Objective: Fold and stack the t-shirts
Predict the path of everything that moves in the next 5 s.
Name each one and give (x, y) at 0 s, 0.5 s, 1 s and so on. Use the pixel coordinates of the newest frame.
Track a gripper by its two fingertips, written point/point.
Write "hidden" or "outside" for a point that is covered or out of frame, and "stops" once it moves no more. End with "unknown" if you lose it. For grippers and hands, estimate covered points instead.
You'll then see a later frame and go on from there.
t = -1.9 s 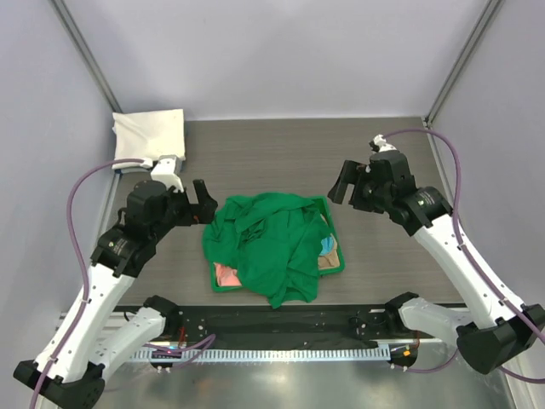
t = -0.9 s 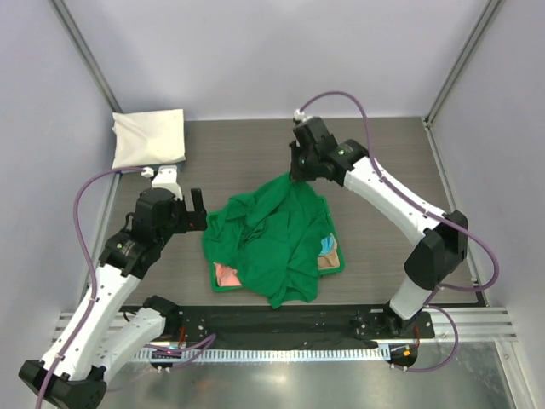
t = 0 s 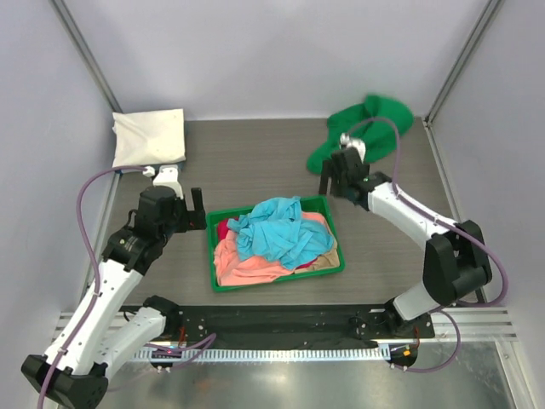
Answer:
green t-shirt: (362, 132) (359, 140) (359, 140) (359, 140) (359, 140) (359, 140) (359, 140) (359, 140) (359, 140) (359, 141) (345, 162)
green plastic bin of clothes: (275, 244) (275, 244) (231, 249) (152, 260) (128, 261) (122, 263) stops
robot's left gripper: (172, 213)/(204, 211) (171, 214)/(204, 212) (170, 214)/(203, 212) (160, 214)/(193, 209) (146, 215)/(180, 207) (146, 215)/(181, 207) (152, 215)/(186, 208) stops
robot's right gripper: (325, 184)/(350, 187) (317, 207)/(341, 212) (288, 243)/(291, 243) (204, 252)/(208, 253) (169, 255)/(185, 261) (217, 231)/(240, 235) (324, 135)/(342, 144) (343, 127)/(359, 135) (348, 132)/(357, 137) (341, 126)/(341, 126) (367, 112)/(367, 112)

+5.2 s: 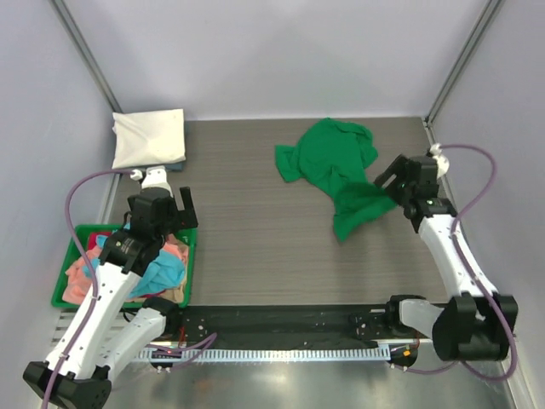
green t-shirt: (338, 172) (339, 180) (339, 180) (339, 180) (339, 180) (339, 180) (339, 181) (340, 182) (344, 185) (349, 189) (351, 191)
robot's left gripper: (159, 216)/(192, 210) (173, 218)/(204, 211) (239, 179)/(265, 172) (270, 146)/(289, 139) (279, 148)/(286, 144) (276, 157)/(276, 157) (272, 155)/(272, 155) (268, 158)/(268, 158) (237, 114)/(238, 114) (207, 129)/(228, 119) (276, 214)/(294, 209)
robot's right gripper: (379, 177)/(398, 193) (350, 208)/(372, 222) (335, 212)/(358, 222) (335, 220)/(357, 228) (348, 224)/(374, 236) (360, 207)/(378, 217) (357, 205)/(367, 211) (359, 202)/(359, 202) (388, 143)/(388, 143) (408, 156)/(409, 156) (393, 186)/(394, 186)

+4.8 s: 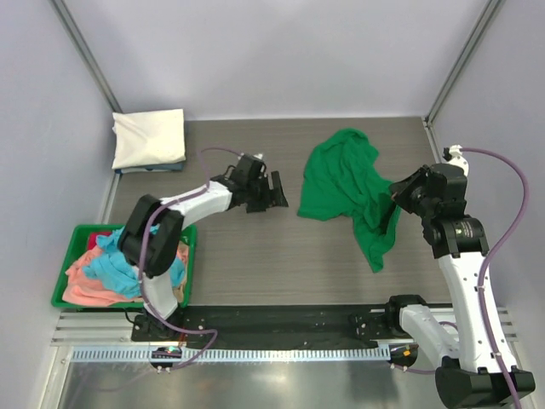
green t-shirt: (351, 191) (351, 191) (352, 192) (338, 190) (295, 197) (302, 208) (286, 223) (285, 223) (287, 222) (300, 205) (303, 201)
robot's left gripper: (266, 208)/(286, 203) (292, 213)/(308, 209) (308, 214)/(308, 214) (254, 132)/(254, 132) (131, 132)/(131, 132) (196, 74)/(196, 74) (220, 178)/(244, 168) (216, 178)/(243, 169) (227, 187)/(252, 180) (242, 172)/(264, 162) (241, 152)/(263, 141)
robot's right gripper: (393, 186)/(393, 187) (392, 185)/(392, 185) (394, 185)/(395, 185) (418, 162)/(418, 162) (486, 175)/(486, 175) (421, 122)/(422, 122) (387, 147)/(413, 163) (352, 179)/(375, 193) (349, 177)/(371, 190) (359, 152)/(380, 165) (357, 139)/(378, 153)

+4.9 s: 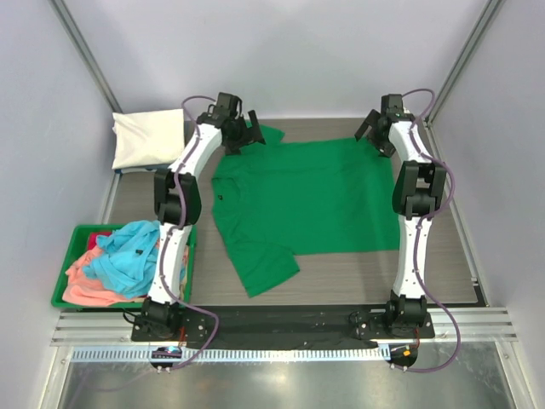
green t-shirt: (303, 201) (303, 201) (303, 201) (303, 201) (303, 201) (303, 201) (303, 201) (303, 201) (302, 199) (304, 185) (304, 178)
robot's left gripper: (243, 152)/(265, 142) (211, 142)/(240, 130) (217, 255)/(244, 251) (237, 295)/(262, 293) (249, 290)/(263, 288) (259, 282)/(260, 282) (260, 279)/(260, 279) (261, 278)/(261, 278) (253, 263)/(253, 263) (240, 213)/(240, 213) (233, 163)/(233, 163)
robot's right gripper: (358, 141)/(378, 154) (376, 123)/(400, 140) (377, 195)/(401, 213) (375, 200)/(399, 218) (372, 209)/(396, 226) (384, 229)/(402, 250) (396, 244)/(402, 253) (399, 238)/(399, 238) (394, 242)/(394, 242) (399, 210)/(399, 210) (389, 190)/(389, 190)

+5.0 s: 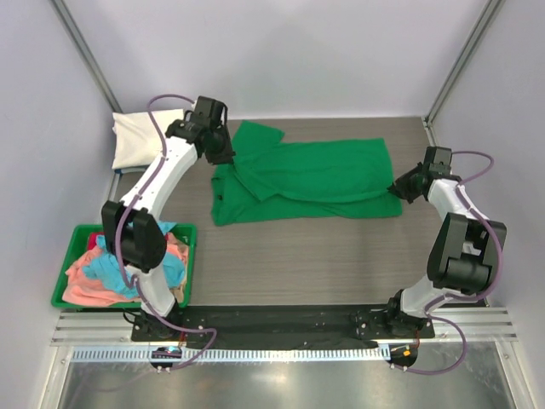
green t-shirt: (304, 177) (304, 175) (304, 175) (304, 175) (304, 175) (304, 175) (304, 176) (302, 190) (303, 204) stops
robot's left gripper: (233, 162)/(233, 162) (236, 153)/(236, 153) (214, 165)/(237, 156) (211, 218)/(231, 206) (217, 219)/(233, 207) (222, 210)/(223, 210) (218, 166)/(218, 166) (210, 238)/(210, 238) (199, 243)/(215, 231) (206, 159)/(227, 149) (230, 149)/(245, 141)
robot's right gripper: (390, 189)/(390, 189) (390, 181)/(390, 181) (391, 161)/(406, 182) (391, 206)/(402, 225) (391, 197)/(401, 214) (394, 205)/(394, 205) (405, 174)/(405, 174) (401, 233)/(401, 233) (403, 229)/(409, 251) (393, 199)/(405, 223) (364, 191)/(382, 209)

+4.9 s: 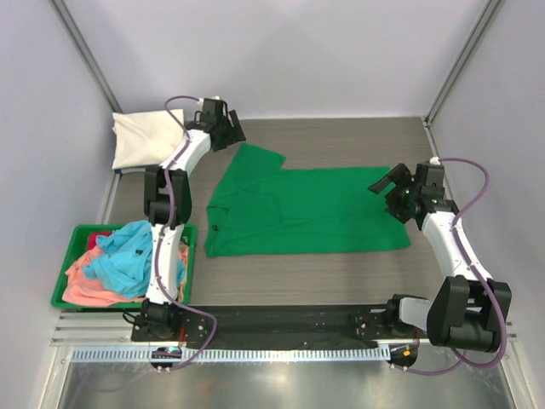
green t-shirt: (303, 208) (303, 208) (303, 208) (303, 208) (303, 208) (303, 208) (305, 209) (305, 210) (306, 216) (307, 220) (307, 222)
robot's left gripper: (228, 146)/(245, 138) (237, 146)/(249, 140) (244, 147)/(249, 145) (248, 148)/(248, 148) (248, 149)/(248, 149) (248, 149)/(248, 149) (243, 158)/(243, 158) (239, 157)/(239, 157) (230, 174)/(230, 174) (222, 195)/(223, 195) (216, 230)/(230, 226)
robot's right gripper: (370, 188)/(387, 208) (365, 195)/(385, 213) (370, 187)/(390, 204) (384, 160)/(401, 173) (382, 164)/(394, 172) (385, 165)/(389, 168) (385, 160)/(385, 160) (381, 165)/(381, 165) (402, 168)/(402, 168) (398, 177)/(398, 177) (397, 186)/(412, 204)

